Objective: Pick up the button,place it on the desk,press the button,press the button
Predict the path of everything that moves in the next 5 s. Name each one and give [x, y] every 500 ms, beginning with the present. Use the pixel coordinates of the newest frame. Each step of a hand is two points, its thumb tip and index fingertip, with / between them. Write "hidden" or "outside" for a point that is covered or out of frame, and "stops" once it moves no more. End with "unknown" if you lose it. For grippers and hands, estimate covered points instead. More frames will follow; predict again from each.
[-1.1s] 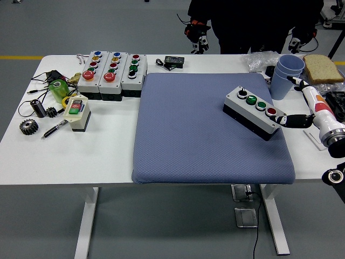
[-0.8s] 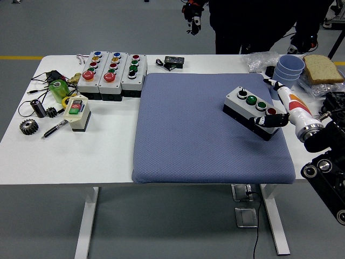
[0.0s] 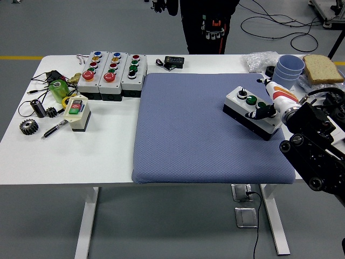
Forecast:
grey four-button control box: [254, 113] [254, 113] [256, 112] [240, 112] [217, 131] [216, 137] stops
white robot hand: [246, 115]/[258, 80] [251, 122]/[257, 92] [260, 127]/[265, 96] [248, 127]/[246, 95] [229, 145]/[216, 111] [227, 150]/[214, 117] [229, 150]/[214, 118] [225, 146]/[208, 109] [227, 134]/[214, 96] [235, 119]/[229, 87] [244, 125]/[237, 111]
gloved human hand on the left: [164, 9]/[159, 12] [154, 18]/[149, 23] [168, 19]/[164, 24] [185, 26]/[180, 32] [187, 32]/[182, 38] [183, 26]/[178, 32] [176, 19]/[172, 25] outside outside [168, 21]/[164, 26] [177, 23]/[173, 28]
gloved human hand on the right: [203, 30]/[208, 39] [234, 27]/[242, 32] [247, 44]/[254, 51] [264, 48]/[269, 53] [266, 46]/[271, 51] [265, 47]/[270, 52] [251, 41]/[257, 49] [236, 35]/[241, 45] [228, 30]/[232, 41] [224, 24]/[227, 37] [262, 33]/[266, 40]

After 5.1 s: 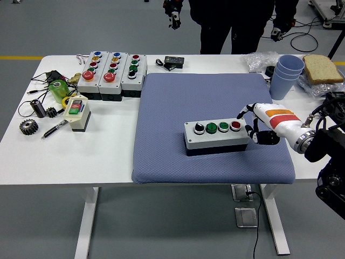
white robot hand: [246, 127]/[238, 118] [244, 133]/[237, 124] [246, 134]/[238, 124] [246, 137]/[238, 126] [235, 132]/[227, 121] [231, 133]/[223, 122] [232, 136]/[224, 126] [253, 99]/[251, 85] [289, 38]/[298, 16] [330, 67]/[322, 42] [331, 75]/[321, 57]
gloved human hand on the left: [180, 24]/[175, 29] [201, 31]/[196, 37] [212, 41]/[205, 47] [217, 14]/[209, 17] [218, 4]/[209, 5] [218, 4]/[209, 5] [217, 4]/[209, 5] [217, 4]/[209, 5] [218, 4]/[209, 5] [216, 4]/[208, 5] [208, 74]/[195, 93]
gloved human hand on the right: [272, 36]/[275, 41] [288, 50]/[292, 54] [294, 52]/[299, 56] [311, 23]/[316, 33] [273, 6]/[278, 10] [252, 3]/[258, 3] outside outside outside [264, 4]/[269, 16] [262, 16]/[264, 32]

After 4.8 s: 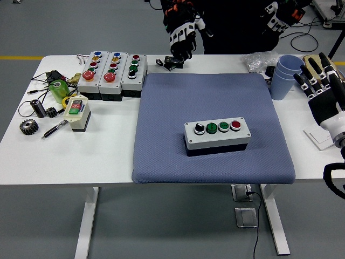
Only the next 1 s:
grey four-button control box: [217, 137] [217, 137] [227, 121]
white robot hand: [330, 73]/[321, 53] [332, 77]/[321, 62] [329, 85]/[316, 69]
gloved human hand on the left: [211, 36]/[191, 56] [204, 130]/[202, 147] [216, 105]/[208, 121]

